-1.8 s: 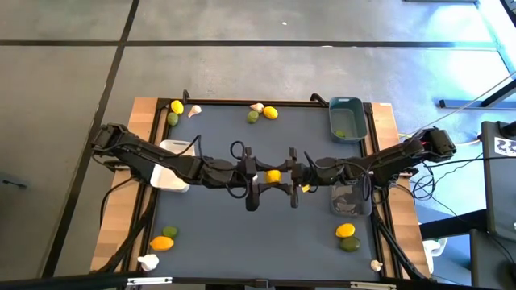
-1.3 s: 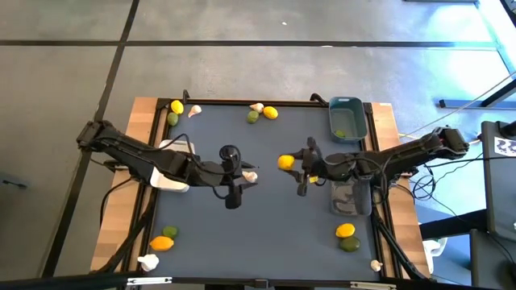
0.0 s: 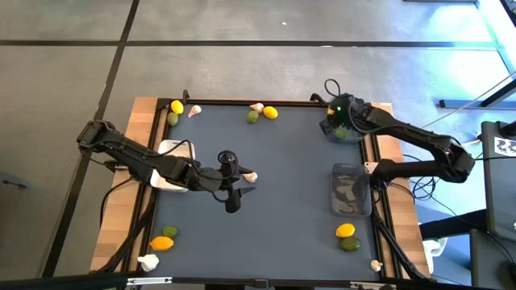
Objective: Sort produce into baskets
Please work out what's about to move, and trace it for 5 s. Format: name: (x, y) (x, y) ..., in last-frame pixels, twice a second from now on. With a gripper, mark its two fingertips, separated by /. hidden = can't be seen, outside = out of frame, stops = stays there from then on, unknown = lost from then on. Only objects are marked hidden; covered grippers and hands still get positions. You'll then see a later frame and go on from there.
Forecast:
robot's right gripper: (331, 115)/(338, 111) (334, 123)/(341, 119) (334, 129)/(341, 125) (335, 130)/(345, 125) (335, 128)/(345, 123) (329, 132)/(338, 126) (321, 154)/(329, 146) (320, 180)/(325, 170) (329, 208)/(334, 197) (335, 235)/(338, 224) (337, 244)/(341, 232)

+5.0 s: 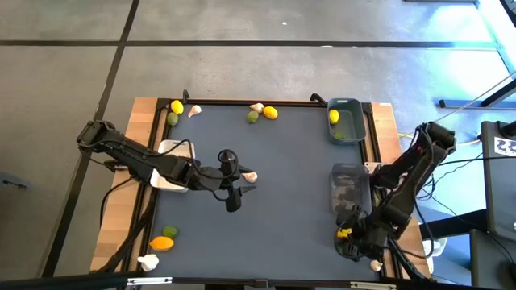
yellow lemon: (345, 230) (345, 230) (345, 230) hidden hidden hidden hidden hidden (332, 174) (339, 155) hidden
robot's right gripper: (337, 244)/(341, 232) (341, 237)/(345, 225) (342, 237)/(346, 225) (343, 236)/(346, 224) (343, 233)/(345, 225) (343, 235)/(345, 228) (329, 230)/(330, 222) (323, 208)/(325, 200) (329, 180)/(331, 172) (336, 157)/(340, 150) (337, 138)/(342, 132)

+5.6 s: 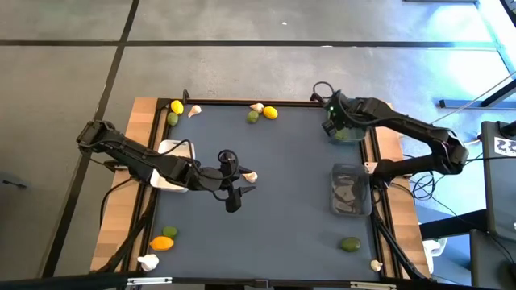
robot's right gripper: (338, 119)/(345, 116) (338, 116)/(345, 113) (332, 126)/(338, 123) (334, 131)/(340, 128) (334, 132)/(343, 126) (332, 128)/(343, 120) (309, 117)/(320, 109) (289, 115)/(299, 108) (276, 117)/(285, 109) (272, 111)/(280, 104) (271, 108)/(279, 102)

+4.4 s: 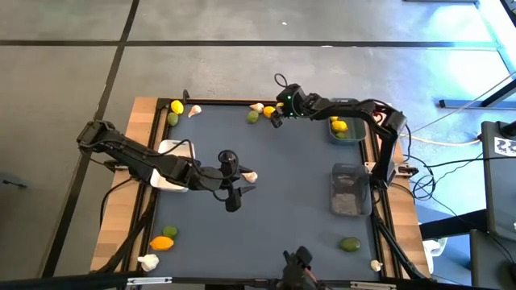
yellow lemon: (270, 113) (270, 113) (270, 111) (271, 109) (271, 108) (271, 107) (271, 107) (270, 108) (272, 107) (284, 101) (310, 97)
robot's right gripper: (272, 113)/(280, 106) (272, 108)/(281, 102) (269, 116)/(277, 109) (275, 116)/(279, 113) (278, 114)/(278, 114) (274, 112)/(280, 105) (268, 109)/(276, 99) (270, 113)/(275, 107) (272, 112)/(276, 108) (283, 105)/(287, 100) (307, 103)/(312, 97)

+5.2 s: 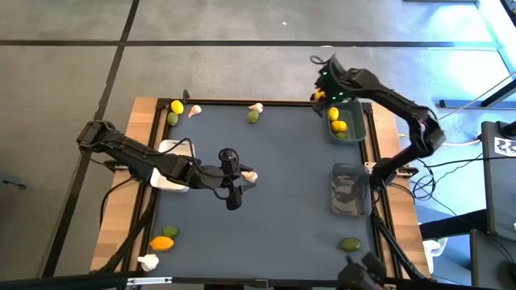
yellow lemon: (320, 95) (335, 111) (335, 116) (341, 119) (350, 120) hidden hidden hidden hidden hidden (341, 116)
robot's right gripper: (322, 102)/(328, 97) (341, 112)/(348, 109) (342, 115)/(349, 112) (341, 118)/(350, 113) (340, 121)/(351, 117) (336, 132)/(347, 128) (336, 132)/(347, 128) (336, 139)/(347, 135) (336, 140)/(346, 137) (341, 136)/(345, 134) (339, 125)/(344, 123)

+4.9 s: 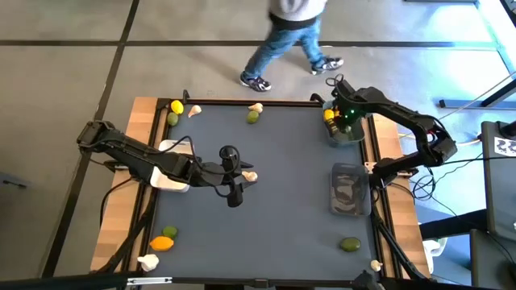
robot's left gripper: (253, 167)/(256, 182) (253, 167)/(256, 182) (253, 167)/(256, 182) (253, 168)/(256, 182) (253, 168)/(256, 182) (253, 168)/(256, 182) (253, 168)/(256, 182) (253, 167)/(256, 182) (253, 169)/(256, 184) (245, 170)/(246, 185) (242, 164)/(243, 178)
robot's right gripper: (339, 127)/(344, 124) (343, 128)/(348, 126) (342, 140)/(346, 138) (340, 161)/(344, 158) (340, 178)/(344, 174) (334, 182)/(338, 178) (334, 179)/(339, 175) (334, 183)/(341, 177) (309, 175)/(313, 166) (287, 183)/(290, 173) (273, 189)/(276, 179)

